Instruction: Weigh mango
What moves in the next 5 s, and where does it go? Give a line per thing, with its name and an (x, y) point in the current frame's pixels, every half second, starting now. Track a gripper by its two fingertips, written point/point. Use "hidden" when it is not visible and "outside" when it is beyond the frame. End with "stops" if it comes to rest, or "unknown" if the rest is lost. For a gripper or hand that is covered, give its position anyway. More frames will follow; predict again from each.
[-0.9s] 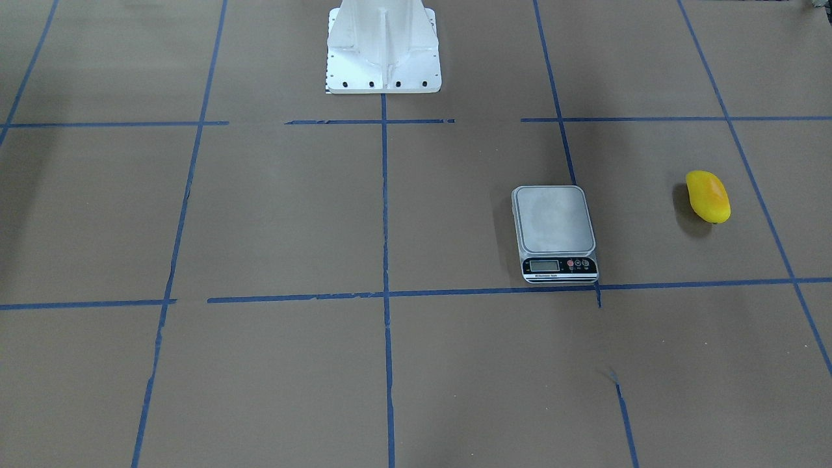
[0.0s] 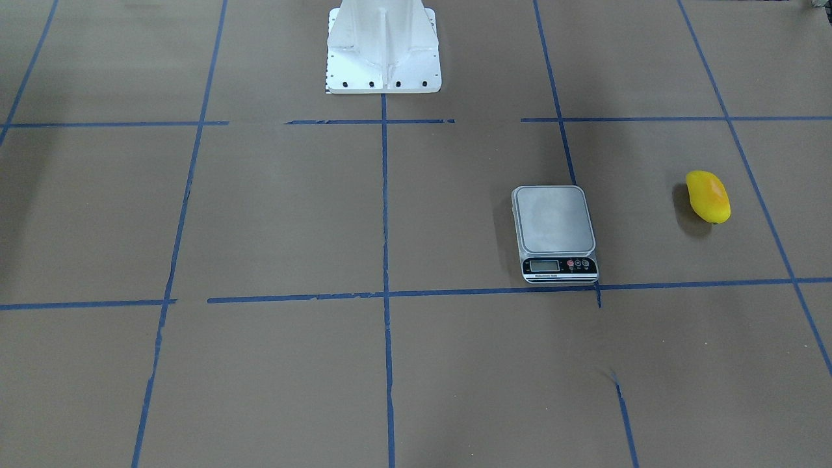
yellow mango: (709, 196) (709, 196) (709, 196) (709, 196) (709, 196) (696, 198) (668, 201) (632, 205) (555, 208) (557, 211) (559, 215)
robot's left gripper: outside outside (783, 188)/(738, 181) (749, 193)/(707, 191) (728, 199)/(689, 197) (712, 199)/(680, 197) (688, 198)/(662, 198) (611, 204)/(584, 208) (562, 207)/(535, 211) (564, 211)/(536, 215) (575, 211)/(537, 217)

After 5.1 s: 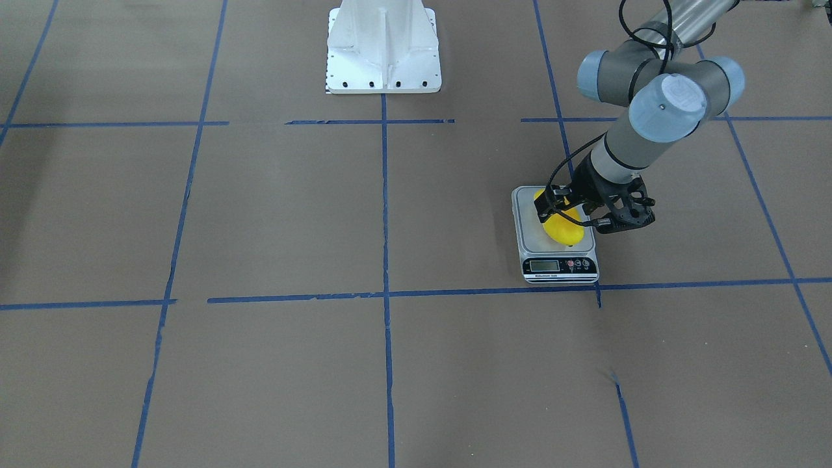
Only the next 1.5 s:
robot's left gripper: (581, 212)/(540, 219) (680, 204)/(633, 206) outside/(796, 172) outside

